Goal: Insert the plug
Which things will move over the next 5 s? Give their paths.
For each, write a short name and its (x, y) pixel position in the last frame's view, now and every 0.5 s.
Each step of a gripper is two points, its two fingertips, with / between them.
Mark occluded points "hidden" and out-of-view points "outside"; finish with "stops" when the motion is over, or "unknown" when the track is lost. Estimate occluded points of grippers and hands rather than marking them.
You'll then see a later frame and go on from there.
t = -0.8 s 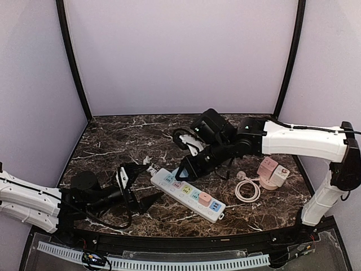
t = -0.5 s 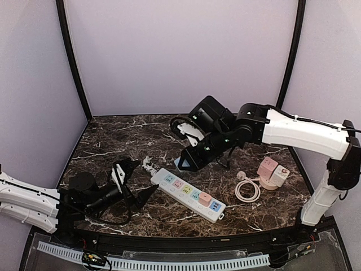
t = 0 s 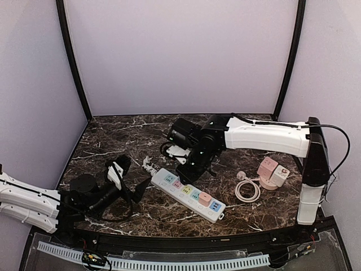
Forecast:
robot's left gripper: (130, 160)/(151, 178) (116, 155)/(138, 166) (114, 156)/(136, 166) stops
robot's right gripper: (183, 182)/(188, 178) (185, 188)/(190, 183) (186, 191)/(190, 186) (186, 192)/(190, 187) stops

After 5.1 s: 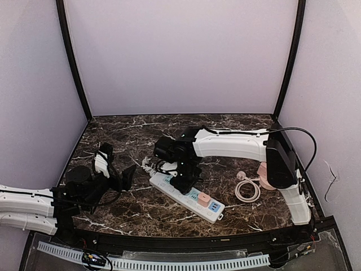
robot's left gripper: (114, 157)/(135, 166) (113, 157)/(135, 166) (113, 157)/(134, 166) (113, 157)/(134, 166) (112, 157)/(134, 166) (110, 154)/(132, 163) (83, 139)/(107, 143) (77, 143)/(98, 146) (75, 148)/(94, 148) (76, 144)/(95, 144) (75, 145)/(95, 144)
robot's right gripper: (184, 194)/(188, 189) (184, 194)/(188, 189) (182, 193)/(189, 185) (176, 181)/(188, 168) (189, 153)/(205, 141) (226, 134)/(250, 126) (258, 131)/(282, 131) (270, 138)/(292, 137) (272, 142)/(292, 142) (267, 136)/(286, 135) (266, 138)/(285, 137)

